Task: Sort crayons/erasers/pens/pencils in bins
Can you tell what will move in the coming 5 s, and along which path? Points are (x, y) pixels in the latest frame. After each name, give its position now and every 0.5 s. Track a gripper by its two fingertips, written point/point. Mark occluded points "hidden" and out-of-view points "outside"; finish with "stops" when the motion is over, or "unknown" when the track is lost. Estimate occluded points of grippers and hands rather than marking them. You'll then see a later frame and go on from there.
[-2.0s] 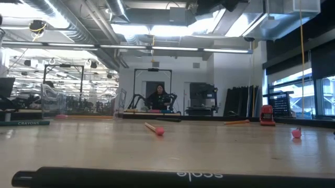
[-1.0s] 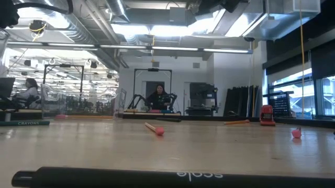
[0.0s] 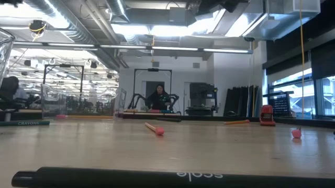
green pen labeled CRAYONS: (24, 123) (24, 123) (24, 123) (24, 123) (24, 123) (24, 123) (24, 123) (23, 123) (24, 122) (31, 117) (39, 111)
robot's left gripper: outside (21, 50)/(18, 45) (41, 69)/(43, 67) (41, 71)/(42, 70) (38, 73)/(40, 71) (35, 90)/(37, 91) (31, 103)/(33, 105) (28, 119)/(31, 121) (24, 124)/(26, 126) (27, 125)/(27, 125) (35, 118)/(35, 118)

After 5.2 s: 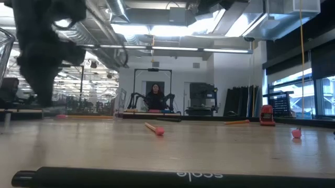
green pen labeled CRAYONS: (42, 109) (65, 83) (89, 58) (93, 53) (93, 53) stops
robot's left gripper: (49, 105)/(50, 105) (92, 63)/(92, 63) (99, 52)/(99, 52) stops
robot's right gripper: (203, 2)/(200, 10) (193, 13)/(190, 16) (142, 27)/(142, 24) (118, 45)/(119, 39) (113, 47)/(113, 41) (112, 49)/(113, 44) (109, 50)/(109, 45) stops

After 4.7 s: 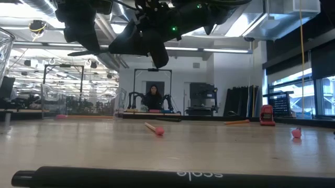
green pen labeled CRAYONS: (91, 52) (91, 53) (118, 43) (145, 33) hidden hidden hidden hidden hidden hidden hidden
robot's left gripper: (98, 53)/(99, 52) (99, 54)/(100, 51) (97, 37)/(97, 32) (96, 28)/(94, 23) (93, 22)/(90, 17) (94, 22)/(92, 18) stops
robot's right gripper: (109, 49)/(109, 47) (109, 51)/(109, 49) (118, 56)/(118, 55) (150, 33)/(151, 33) (234, 6)/(233, 10) outside outside outside outside outside outside/(294, 13)

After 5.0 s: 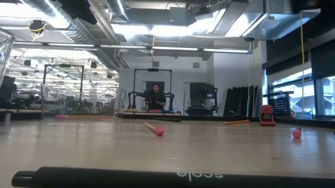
yellow pencil with pink eraser cap: (154, 129) (154, 129) (154, 129) (154, 129) (154, 129) (154, 129) (154, 129) (154, 129) (156, 128) (155, 127) (147, 126)
robot's right gripper: outside/(294, 13) (204, 43)/(210, 52) (189, 57)/(195, 64) (161, 78)/(168, 82) (147, 84)/(155, 85) (144, 107)/(153, 108) (142, 120)/(152, 120) (141, 130)/(151, 130) (143, 131)/(151, 131) (146, 130)/(147, 130) (134, 125)/(135, 125)

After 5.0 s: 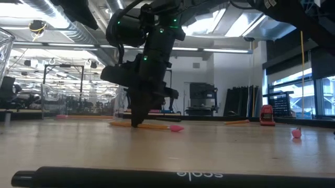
yellow pencil with pink eraser cap: (147, 126) (143, 124) (139, 121) (134, 111) (126, 90) (118, 68) (114, 62) (110, 56) (106, 50) (108, 57) (108, 60)
robot's left gripper: (97, 28)/(95, 25) (97, 28)/(95, 25) (97, 28)/(95, 25) (86, 30)/(84, 26) (78, 27)/(76, 23) (75, 25)/(73, 21) (69, 36)/(69, 34) (65, 39)/(67, 38) stops
robot's right gripper: (134, 125)/(135, 125) (128, 120)/(130, 120) (127, 119)/(128, 119) (123, 114)/(125, 115) (109, 78)/(111, 79) (111, 64)/(112, 65) (106, 50)/(106, 51) (104, 32)/(105, 32) (105, 44)/(106, 45) (106, 54)/(107, 54) (107, 56)/(108, 56)

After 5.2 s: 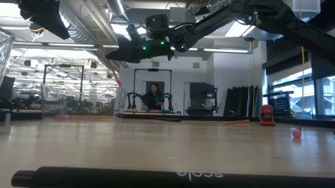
yellow pencil with pink eraser cap: (108, 60) (107, 70) (107, 73) (87, 107) (83, 115) stops
robot's left gripper: (66, 38)/(68, 37) (66, 38)/(68, 37) (66, 38)/(68, 37) (66, 38)/(68, 37) (66, 38)/(68, 37) (61, 41)/(63, 40) (58, 40)/(59, 39) (57, 51)/(58, 50) (77, 43)/(77, 42) (85, 45)/(85, 43) (92, 46)/(93, 45)
robot's right gripper: (106, 55)/(107, 56) (104, 66)/(104, 67) (105, 69)/(105, 70) (105, 70)/(107, 70) (112, 63)/(114, 64) (148, 69)/(150, 70) (189, 77)/(190, 77) (208, 68)/(208, 68) (199, 67)/(199, 66) (170, 75)/(172, 76) (175, 79)/(177, 79)

